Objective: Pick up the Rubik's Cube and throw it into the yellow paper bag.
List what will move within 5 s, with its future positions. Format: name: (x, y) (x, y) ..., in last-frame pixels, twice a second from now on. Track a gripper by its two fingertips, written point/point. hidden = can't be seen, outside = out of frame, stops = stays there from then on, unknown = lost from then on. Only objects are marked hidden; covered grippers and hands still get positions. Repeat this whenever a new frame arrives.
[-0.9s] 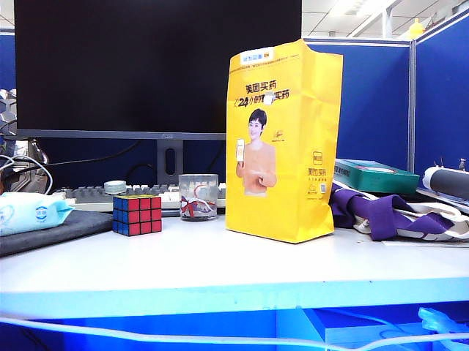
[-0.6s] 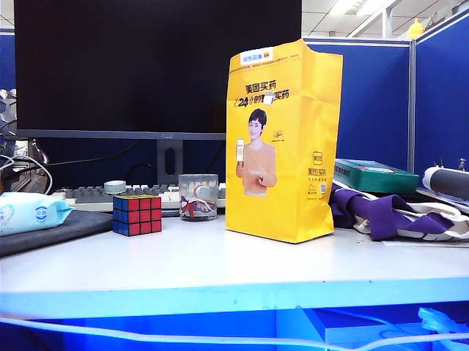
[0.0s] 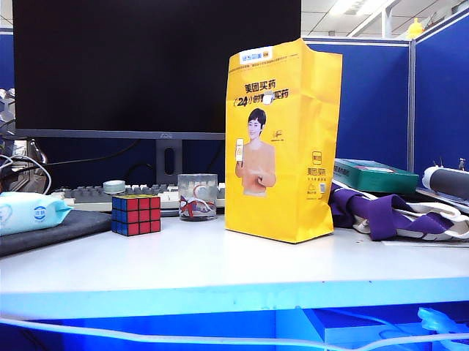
Rubik's Cube: (137, 215) (137, 215) (137, 215) (137, 215) (137, 215) (137, 215) (137, 215) (141, 208) (150, 65) hidden (249, 7)
robot's left gripper: outside (51, 8)/(65, 2) (95, 67)/(119, 72) (102, 119)/(123, 128) (113, 172)/(132, 179) (138, 181)/(156, 188) (133, 215)/(155, 223) (145, 217)/(161, 220) (151, 64)/(168, 60) outside (255, 1)/outside
robot's right gripper: outside outside (441, 4)/(442, 5) (318, 20)/(319, 21) (293, 52)/(293, 53) (286, 79)/(286, 79) (285, 79)/(286, 79) (284, 79)/(284, 80) (280, 65)/(281, 65) outside outside

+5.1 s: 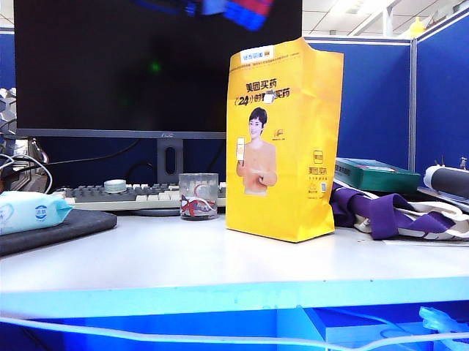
Rubik's Cube: (249, 7) (281, 20) hidden hidden hidden hidden hidden hidden hidden hidden hidden
yellow paper bag: (283, 142) (281, 142) (262, 140) (247, 142) (242, 143) stops
robot's left gripper: (261, 1)/outside (283, 25)/(294, 12) (279, 23)/outside outside outside outside outside outside outside outside outside
robot's right gripper: outside outside outside outside outside outside (444, 84)/(445, 84) (463, 84)/(464, 85) (466, 81)/(467, 82) outside outside

